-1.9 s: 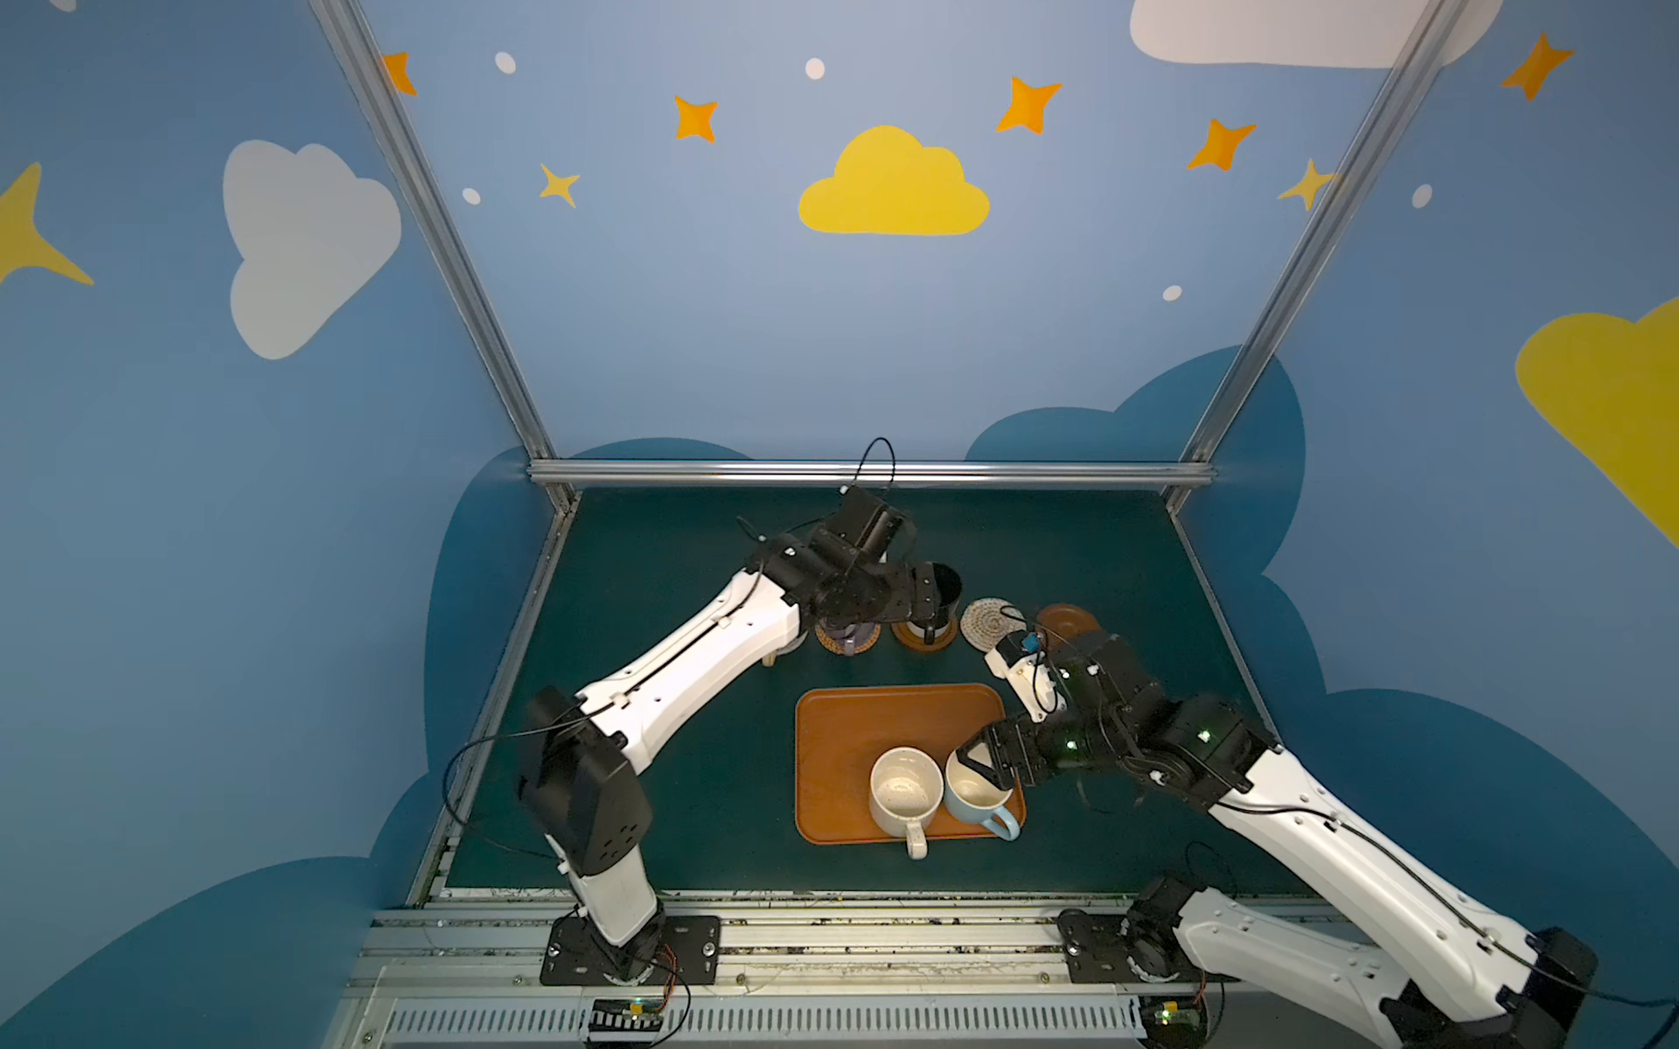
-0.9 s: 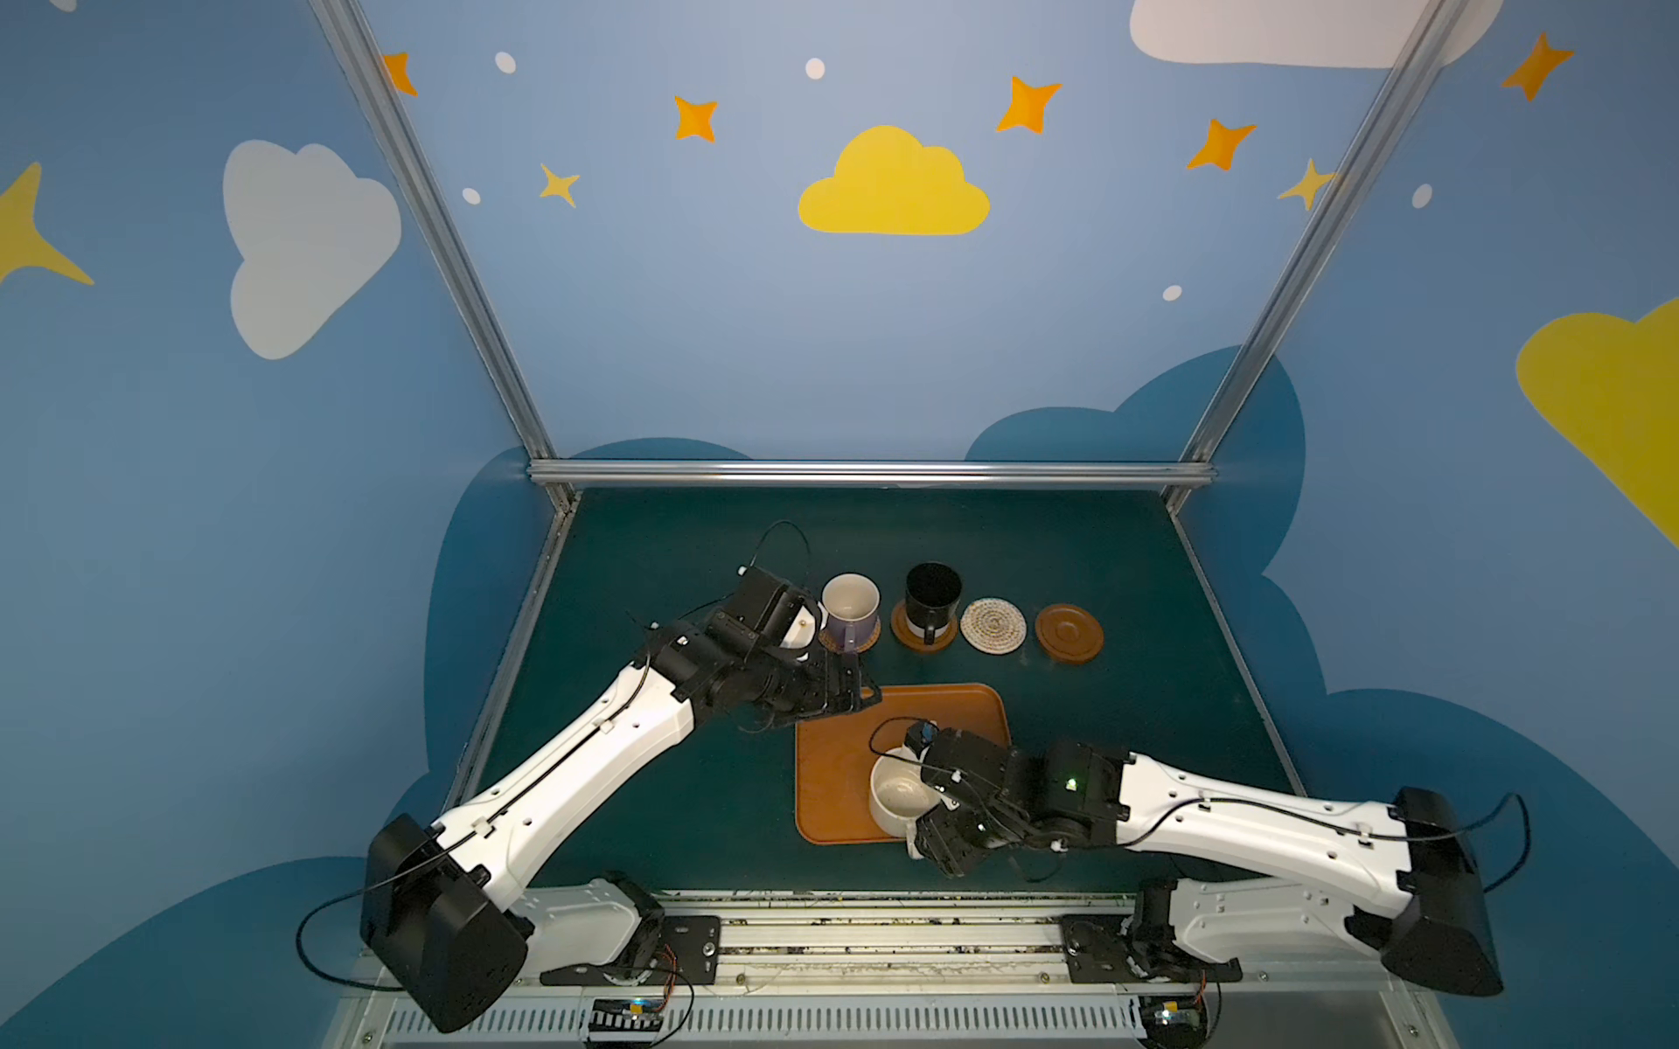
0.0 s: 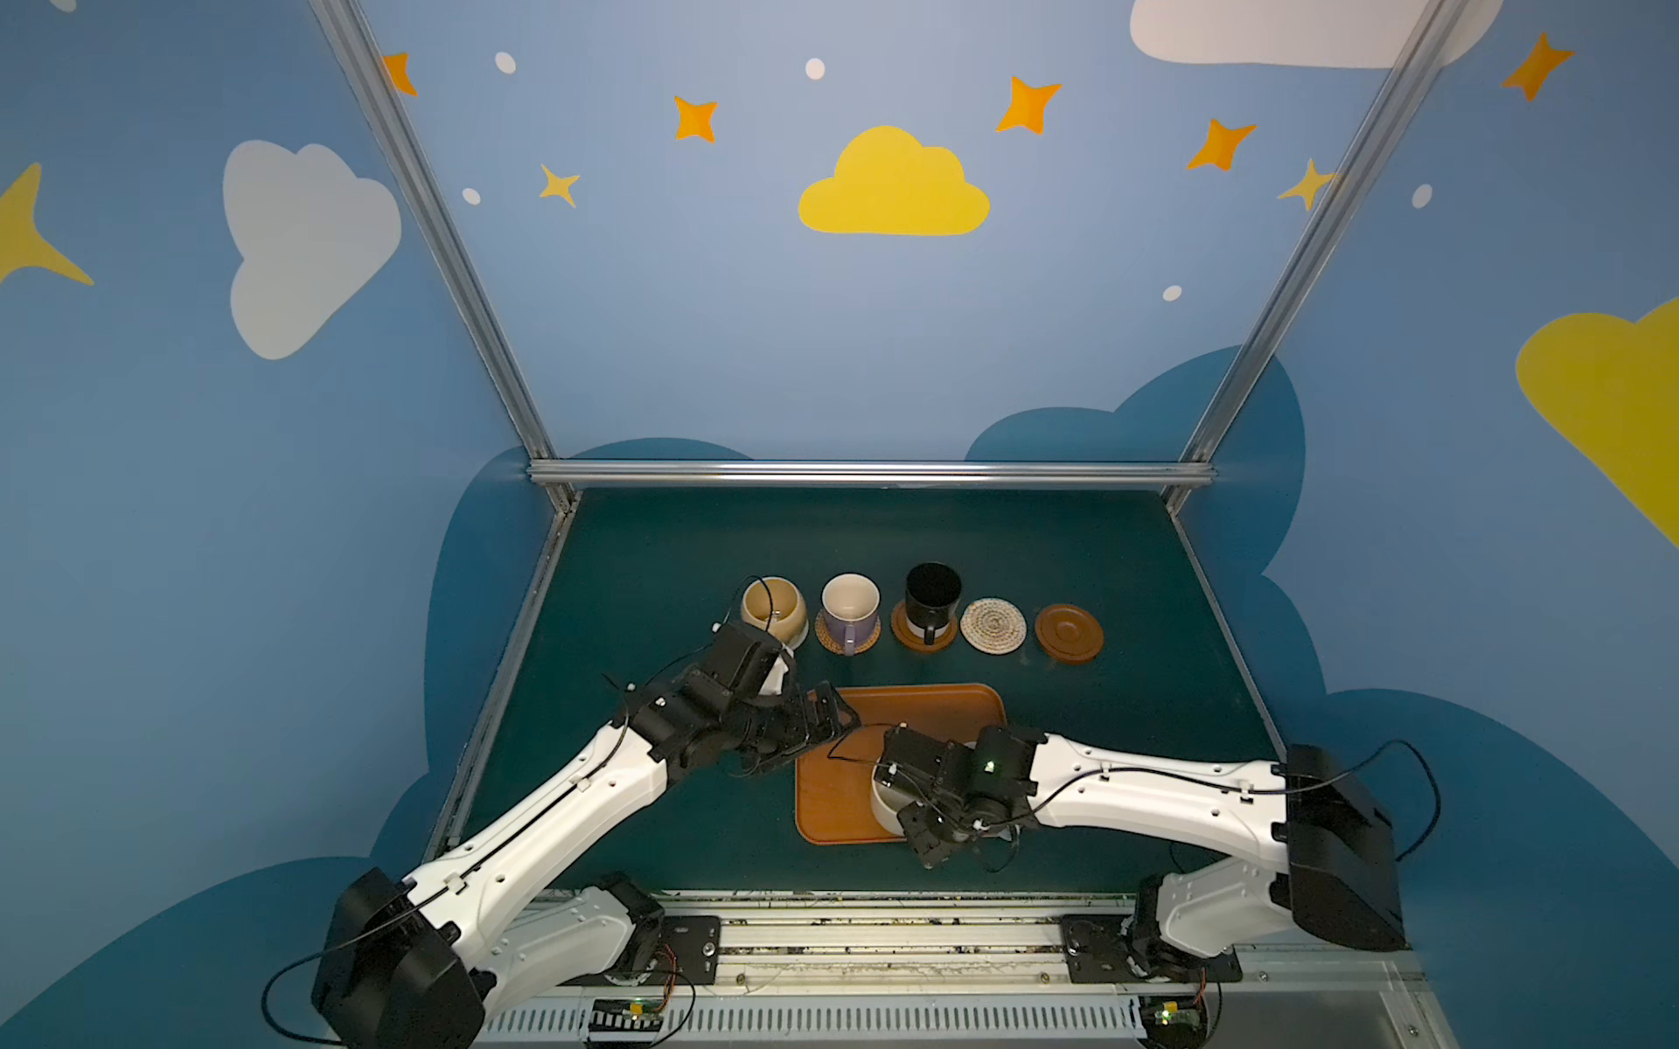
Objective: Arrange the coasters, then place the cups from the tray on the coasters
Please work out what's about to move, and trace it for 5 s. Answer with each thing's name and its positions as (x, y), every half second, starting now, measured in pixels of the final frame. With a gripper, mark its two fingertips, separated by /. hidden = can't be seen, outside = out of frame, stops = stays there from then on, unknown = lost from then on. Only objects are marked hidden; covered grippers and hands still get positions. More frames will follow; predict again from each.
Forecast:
white mug: (905, 792) (902, 792) (897, 789) (892, 784) (884, 766) (890, 723) (912, 661) (962, 622) (996, 607) stops
robot's left gripper: (801, 751)/(858, 724) (801, 757)/(856, 728) (802, 758)/(856, 728) (802, 757)/(856, 726) (801, 727)/(851, 698) (810, 700)/(856, 671) (829, 668)/(875, 638) (867, 625)/(916, 595) (902, 604)/(957, 575) (912, 608)/(967, 578) (918, 610)/(972, 582)
robot's right gripper: (914, 842)/(940, 826) (917, 835)/(937, 821) (916, 833)/(929, 824) (915, 828)/(925, 821) (906, 803)/(917, 797) (908, 767)/(919, 762) (920, 700)/(931, 696) (979, 659)/(990, 659) (1002, 639)/(1013, 639) stops

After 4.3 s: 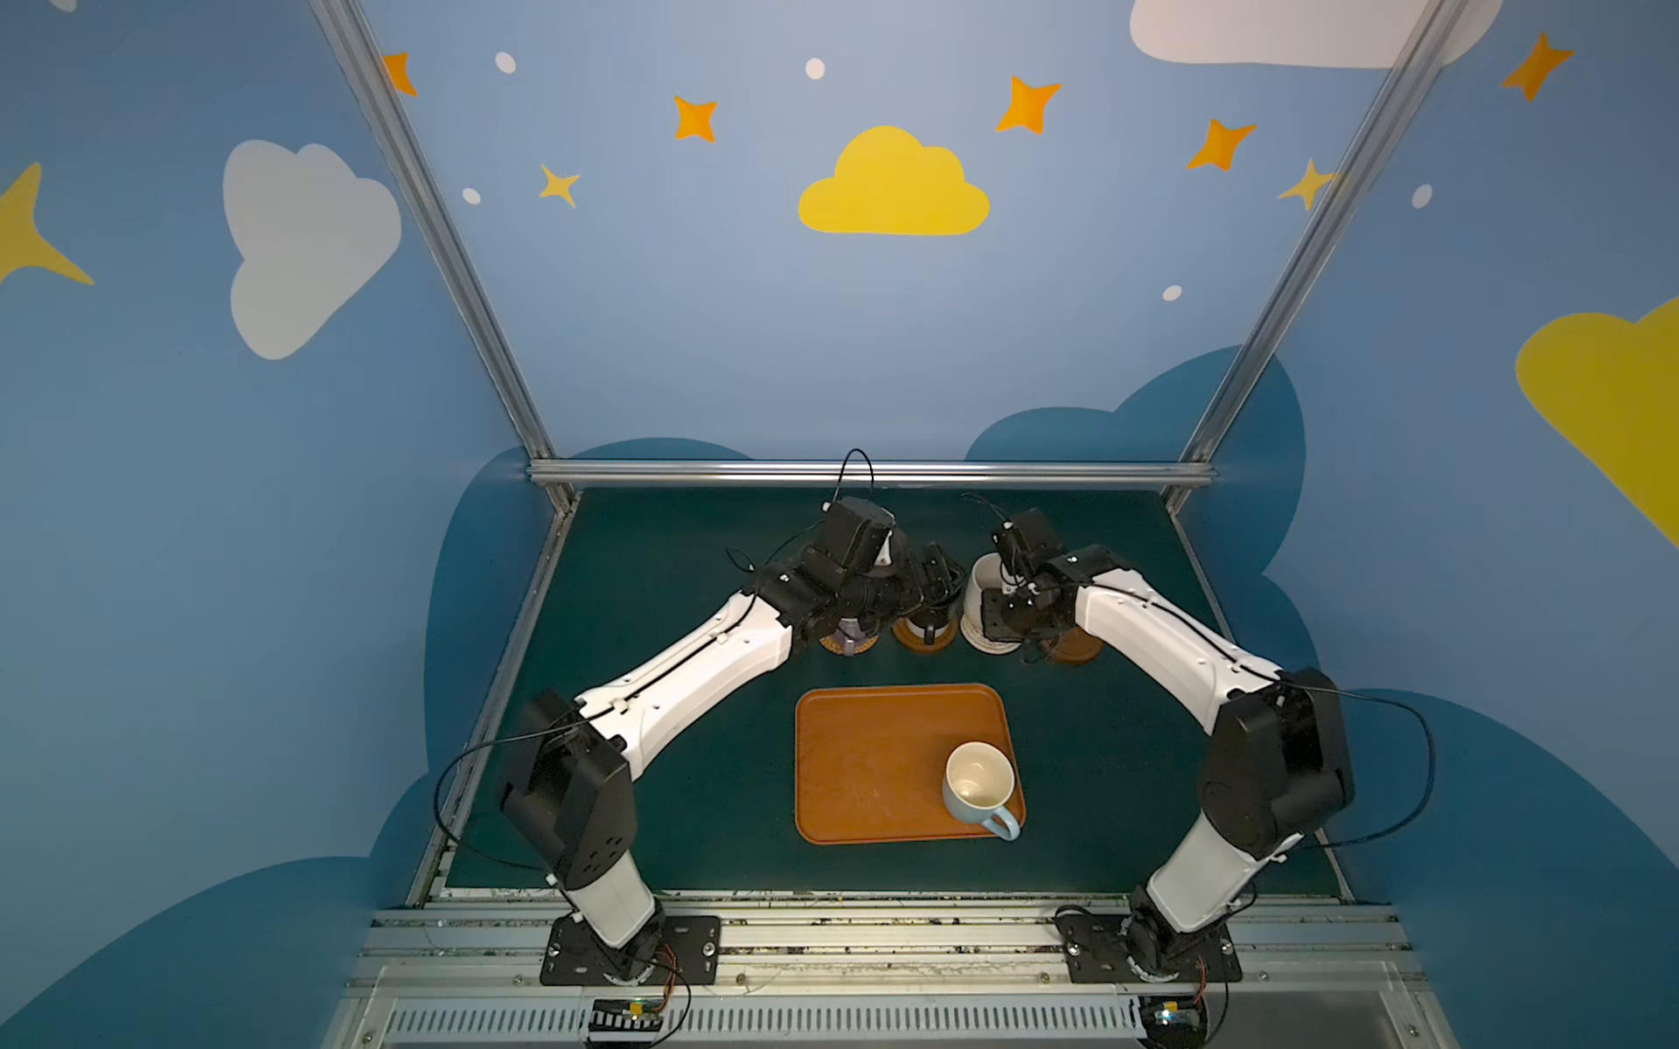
robot's left gripper: (910, 605)/(965, 576) (919, 609)/(973, 581) (916, 610)/(970, 584) (914, 615)/(968, 588) (913, 619)/(966, 592) (909, 623)/(963, 597) (909, 623)/(965, 604) (892, 654)/(949, 635) (882, 707)/(939, 688) (879, 715)/(935, 694) (873, 735)/(927, 710)
robot's right gripper: (996, 628)/(1007, 628) (992, 631)/(1003, 632) (990, 629)/(1001, 630) (992, 630)/(1003, 630) (993, 635)/(1004, 636) (984, 636)/(1018, 639) (999, 628)/(1056, 628) (993, 736)/(1042, 730) (974, 807)/(1023, 793) (977, 818)/(1021, 804) (973, 827)/(1001, 815)

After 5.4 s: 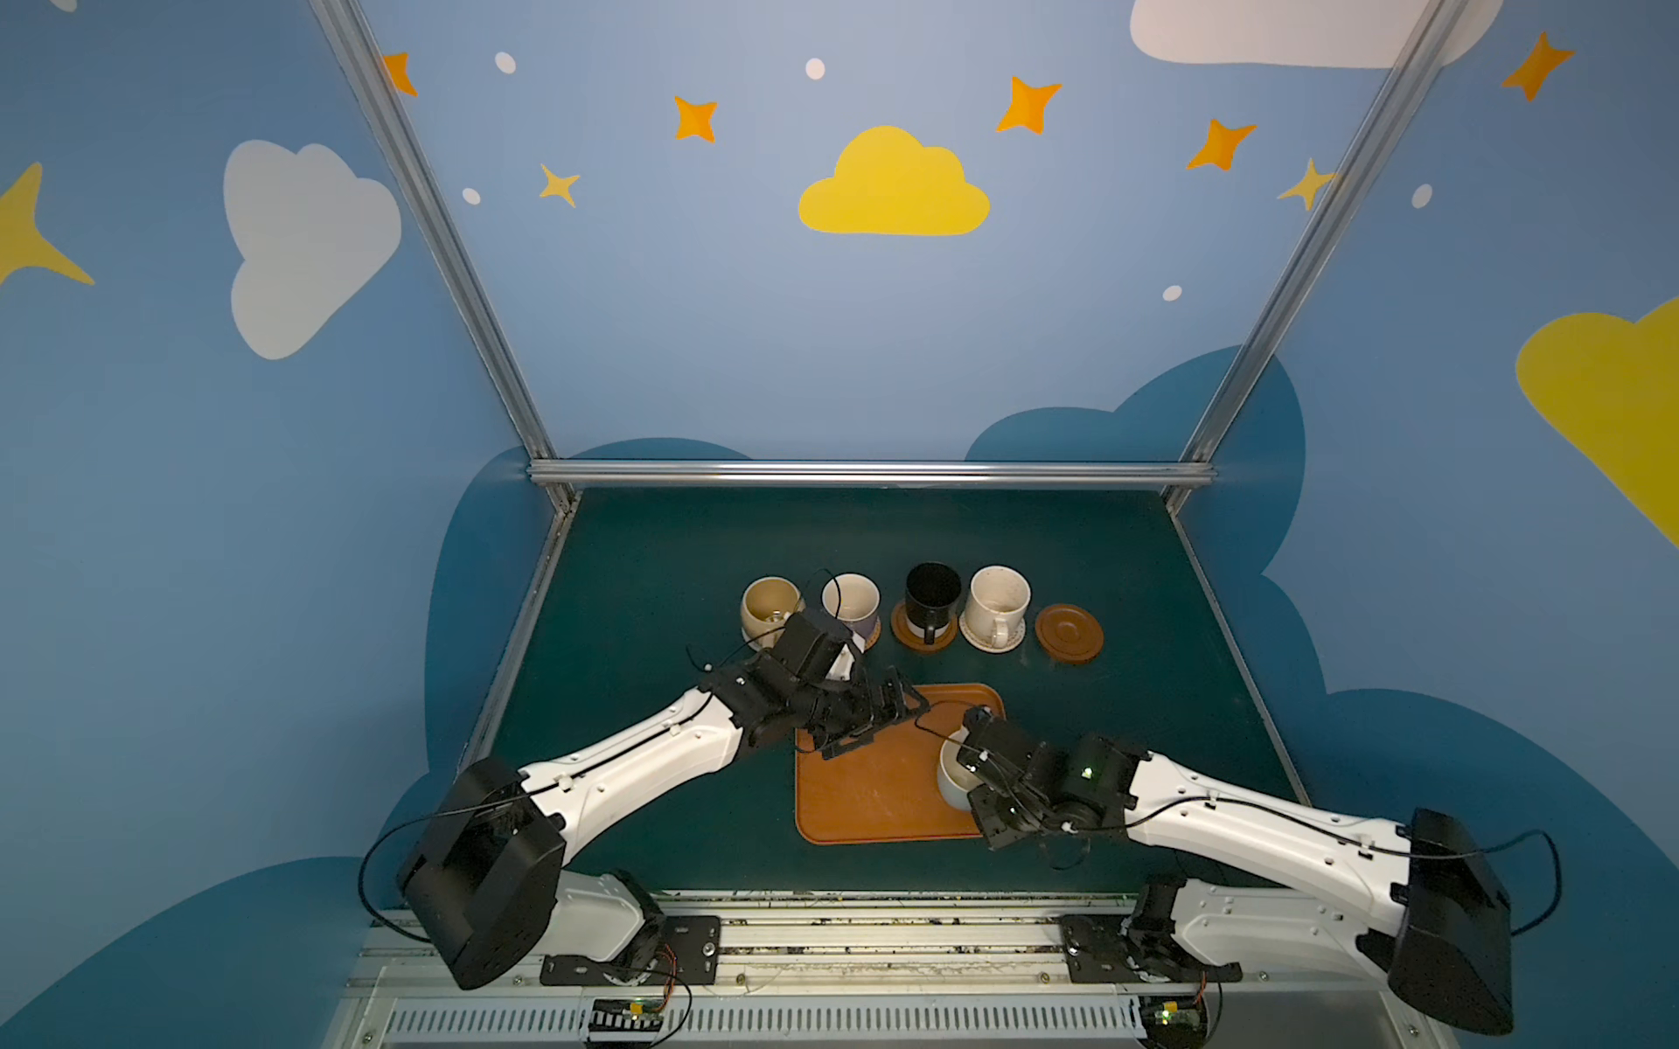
light blue mug: (973, 776) (976, 771) (973, 750) (989, 713) (1023, 656) (1060, 620) (1079, 601) stops
robot's left gripper: (875, 737)/(926, 709) (873, 738)/(920, 704) (878, 730)/(922, 694) (898, 699)/(941, 664) (918, 681)/(962, 648) (949, 663)/(997, 637) (973, 627)/(1027, 606) (977, 633)/(1034, 615) stops
robot's right gripper: (981, 813)/(996, 807) (985, 812)/(994, 808) (983, 791)/(992, 788) (1000, 756)/(1008, 753) (1030, 697)/(1039, 696) (1061, 654)/(1070, 654) (1081, 632)/(1089, 634) stops

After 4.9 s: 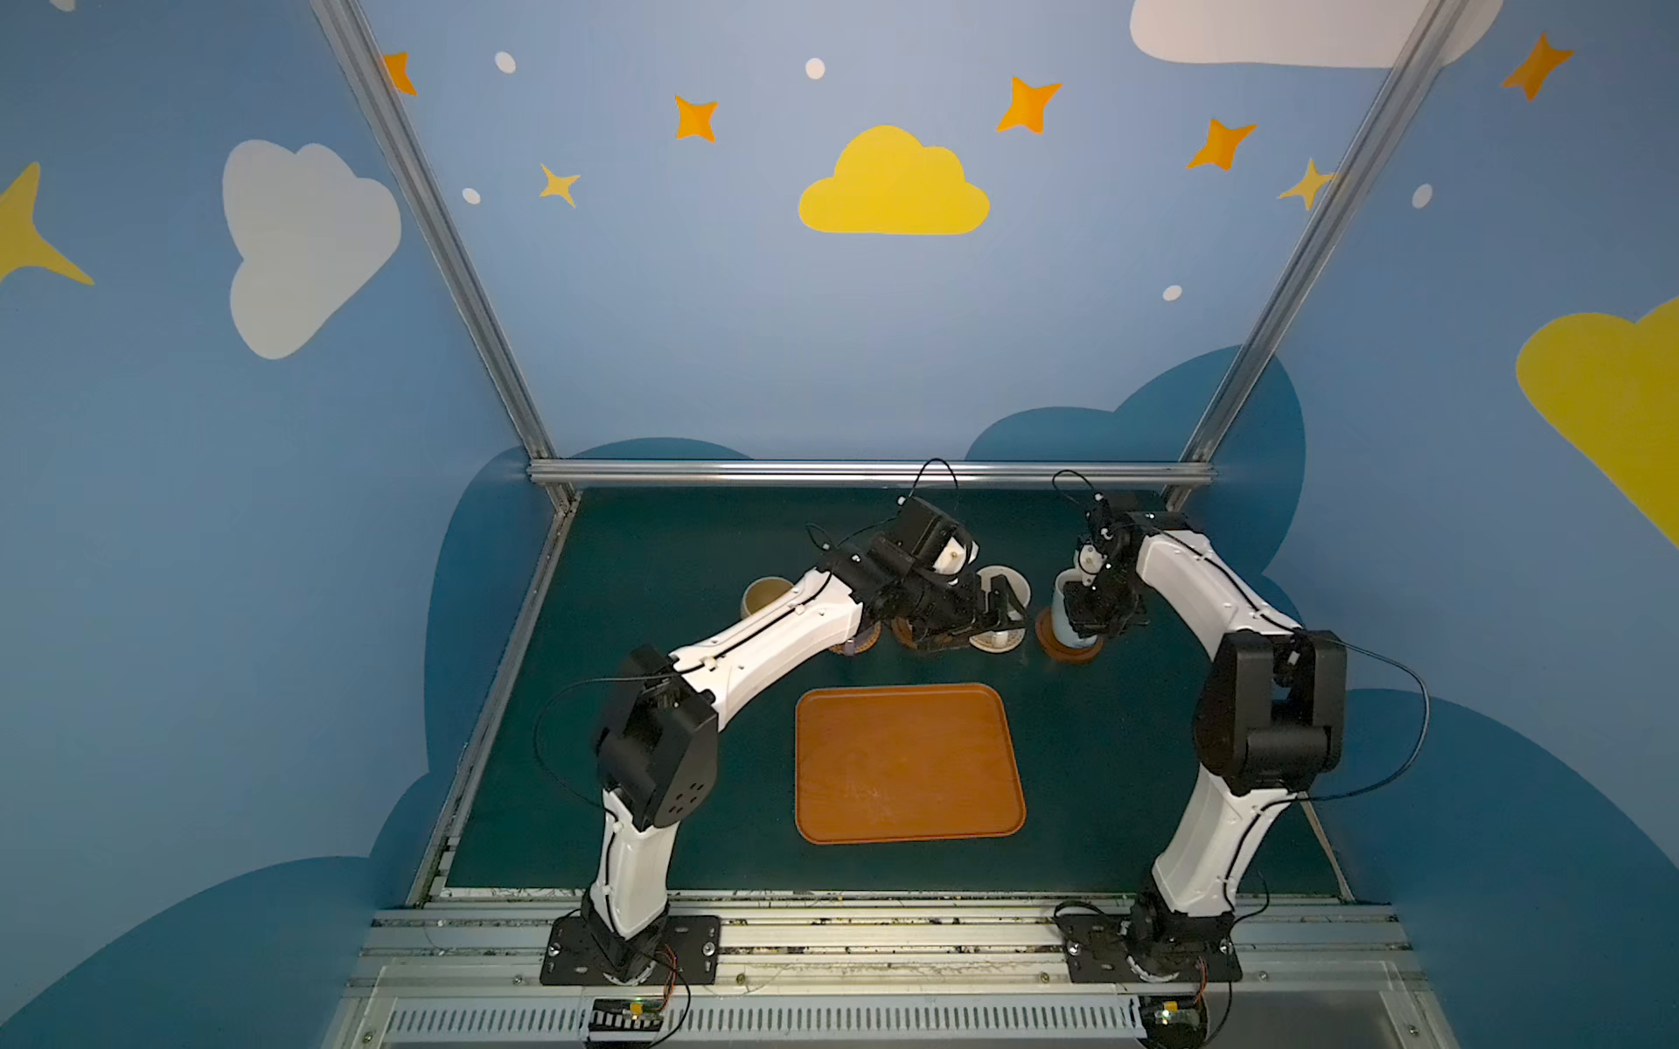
robot's left gripper: (971, 639)/(1028, 622) (969, 640)/(1026, 623) (969, 638)/(1026, 622) (966, 643)/(1023, 628) (968, 640)/(1025, 624) (968, 643)/(1025, 627) (965, 640)/(1022, 624) (928, 624)/(986, 611) (778, 617)/(846, 625) (658, 669)/(728, 673) (638, 656)/(704, 655)
robot's right gripper: (1081, 634)/(1089, 634) (1079, 638)/(1087, 638) (1078, 639)/(1086, 639) (1073, 639)/(1088, 640) (1081, 643)/(1088, 644) (1077, 645)/(1085, 645) (1071, 644)/(1092, 646) (1066, 626)/(1126, 632) (1060, 645)/(1119, 650) (1073, 663)/(1133, 671) (1081, 651)/(1140, 659)

